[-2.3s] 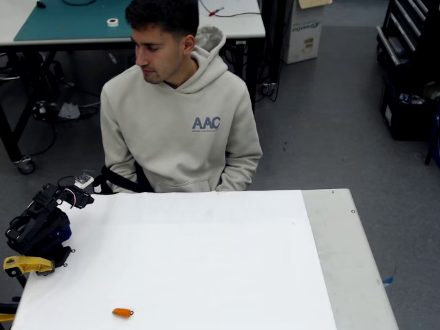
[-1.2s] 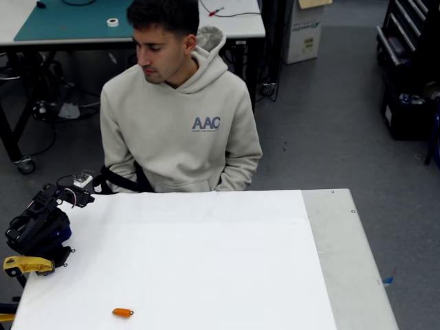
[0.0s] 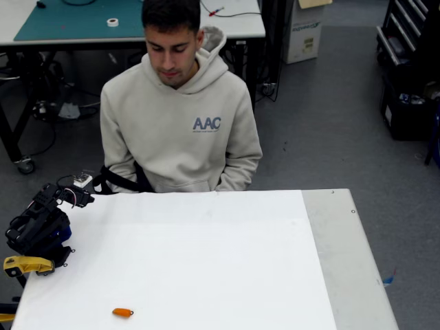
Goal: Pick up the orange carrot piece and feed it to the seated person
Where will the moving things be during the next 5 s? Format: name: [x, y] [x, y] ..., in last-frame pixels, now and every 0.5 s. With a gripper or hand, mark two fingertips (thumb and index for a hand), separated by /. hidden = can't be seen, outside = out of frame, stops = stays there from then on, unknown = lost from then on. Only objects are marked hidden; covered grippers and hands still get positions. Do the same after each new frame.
gripper: [96, 201]/[96, 201] [97, 202]/[97, 202] [114, 198]/[114, 198] [133, 219]/[133, 219] [127, 256]/[127, 256] [131, 272]/[131, 272] [129, 293]/[129, 293] [124, 305]/[124, 305] [120, 308]/[120, 308] [120, 310]/[129, 311] [121, 309]/[133, 310]

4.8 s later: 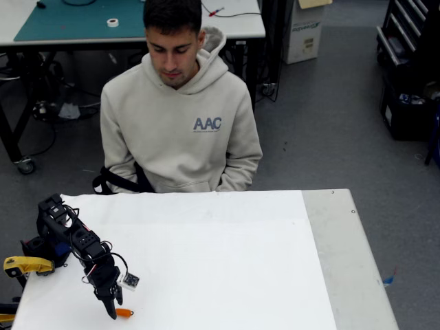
orange carrot piece: [122, 313] [122, 313] [123, 313] [137, 298] stops
gripper: [121, 309]/[133, 310] [118, 311]/[131, 313] [119, 314]/[130, 316] [119, 313]/[119, 313] [119, 313]/[119, 313] [119, 313]/[119, 313] [122, 310]/[122, 310] stops

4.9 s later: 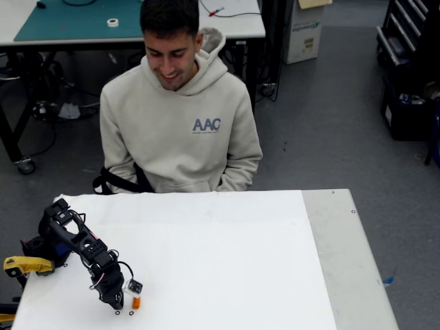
orange carrot piece: [136, 300] [136, 300] [136, 300] [136, 300] [136, 300] [126, 308] [124, 310] stops
hand with beige hoodie sleeve on the right: outside outside outside [184, 213]/[181, 221] [151, 276]/[146, 289] [124, 303]/[127, 314] [126, 305]/[124, 317] [126, 304]/[126, 317] [138, 253]/[138, 263] [158, 176]/[155, 183] outside
hand with wristwatch on the right: outside outside outside outside outside outside outside outside outside [341, 209]/[334, 216] [173, 272]/[162, 289]
gripper: [122, 310]/[122, 310] [122, 310]/[122, 310] [134, 285]/[134, 285] [124, 243]/[124, 243] [115, 211]/[115, 211] [103, 203]/[103, 202] stops

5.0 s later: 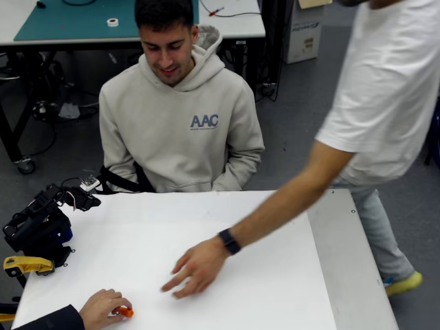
orange carrot piece: [124, 311] hidden [228, 220] hidden hidden hidden hidden hidden hidden [257, 49] hidden
black arm sling: [125, 187] [125, 187] [122, 188] [122, 190] [123, 191] [123, 191] [124, 191] [126, 177] [120, 151] [113, 125] [120, 122]
hand with beige hoodie sleeve on the right: outside [170, 148]/[166, 155] [256, 236]/[275, 250] [243, 172]/[261, 187] outside outside [199, 191]/[197, 197] [179, 161]/[172, 173] [161, 108]/[153, 113] [147, 55]/[144, 48] [168, 53]/[164, 45]
hand with arm sling on the left: outside outside outside outside outside outside outside [149, 162]/[165, 171] [136, 120]/[149, 129] [121, 67]/[130, 74] [129, 56]/[136, 63]
hand with dark sleeve: [122, 318]/[131, 307] [102, 311]/[119, 298] [40, 329]/[47, 329] outside outside outside outside outside outside outside outside
hand with wristwatch on the right: [173, 272]/[162, 289] [124, 301]/[115, 307] [257, 217]/[265, 230] [299, 168]/[303, 175] outside outside outside [327, 161]/[326, 165] [299, 113]/[295, 118] [254, 43]/[248, 49] [226, 26]/[219, 28]
hand with bare arm on the left: outside outside [241, 41]/[232, 45] [227, 41]/[217, 42] outside outside outside [273, 200]/[266, 206] [270, 129]/[263, 134] [262, 45]/[255, 49] outside

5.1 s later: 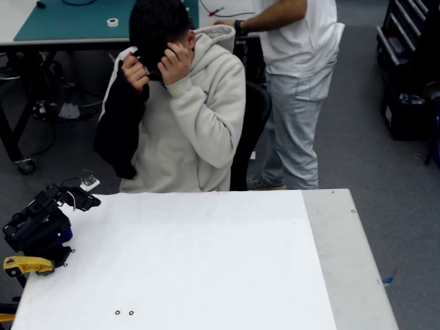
orange carrot piece: hidden [220, 21] [312, 65] [345, 92] [338, 106] hidden hidden hidden hidden hidden hidden
black arm sling: [121, 121] [124, 129] [120, 144] [126, 160] [138, 173] [140, 176] [139, 175] [137, 173] [136, 170] [131, 161] [129, 153]
white paper towel roll: hidden [201, 3] [311, 50] [343, 73] [339, 91] [350, 120] [346, 128] hidden hidden hidden hidden
white paper towel piece: hidden hidden [335, 63] [333, 72] [329, 88] [319, 114] [300, 148] [296, 154] [297, 152] [299, 144] [302, 140]
hand with beige hoodie sleeve on the right: [172, 52]/[168, 44] [176, 59]/[176, 52] [180, 78]/[179, 75] [201, 107]/[192, 114] [232, 132]/[212, 151] [225, 146]/[214, 161] [219, 165]/[214, 175] [224, 161]/[218, 171] [232, 152]/[223, 163] [230, 143]/[222, 155] [222, 151]/[215, 162]
hand with arm sling on the left: [131, 54]/[137, 60] [133, 63]/[140, 67] [137, 87]/[143, 91] [153, 121]/[159, 127] [175, 153]/[181, 162] [181, 160]/[187, 170] [181, 160]/[186, 170] [180, 155]/[185, 165] [179, 150]/[184, 160] [174, 140]/[179, 149] [171, 131]/[175, 140]
hand with wristwatch on the right: [220, 22]/[214, 24] [221, 16]/[219, 27] [313, 61]/[307, 68] [346, 87]/[340, 95] [341, 100]/[333, 111] [345, 142]/[348, 154] [307, 146]/[310, 161] [299, 146]/[299, 159] [298, 146]/[295, 154] [304, 141]/[296, 146] [306, 136]/[298, 142]
hand with bare arm on the left: outside [213, 6]/[205, 12] [303, 46]/[299, 54] [327, 71]/[324, 80] [323, 90]/[319, 96] [309, 96]/[308, 103] [292, 124]/[295, 132] [290, 135]/[292, 145] [293, 142]/[291, 153] [296, 138]/[293, 149] [299, 133]/[295, 144]

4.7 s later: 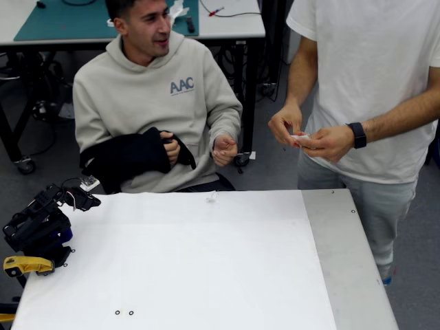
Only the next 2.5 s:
orange carrot piece: hidden hidden hidden [281, 146] [269, 144] hidden
black arm sling: [129, 157] [129, 151] [132, 166] [133, 176] [133, 170] [133, 159]
white paper towel roll: hidden hidden hidden [330, 166] [317, 213] [316, 219]
white paper towel piece: [300, 140] [303, 140] [296, 145] [284, 147] [276, 143] [283, 141]
hand with beige hoodie sleeve on the right: [226, 140]/[219, 151] [219, 158]/[212, 168] [216, 177]/[218, 182] [204, 183]/[207, 189] [191, 182]/[191, 190] [193, 190]/[197, 196]
hand with arm sling on the left: [172, 135]/[177, 143] [170, 129]/[174, 138] [173, 157]/[178, 159] [176, 178]/[181, 178] [173, 179]/[177, 180] [166, 168]/[169, 169]
hand with wristwatch on the right: [307, 137]/[297, 142] [306, 135]/[299, 142] [309, 139]/[301, 152] [306, 173]/[302, 189] [300, 180]/[298, 187] [302, 120]/[294, 113]
hand with bare arm on the left: [297, 134]/[294, 144] [301, 132]/[295, 144] [293, 137]/[284, 146] [281, 137]/[275, 148] [276, 132]/[275, 151] [285, 129]/[280, 151]

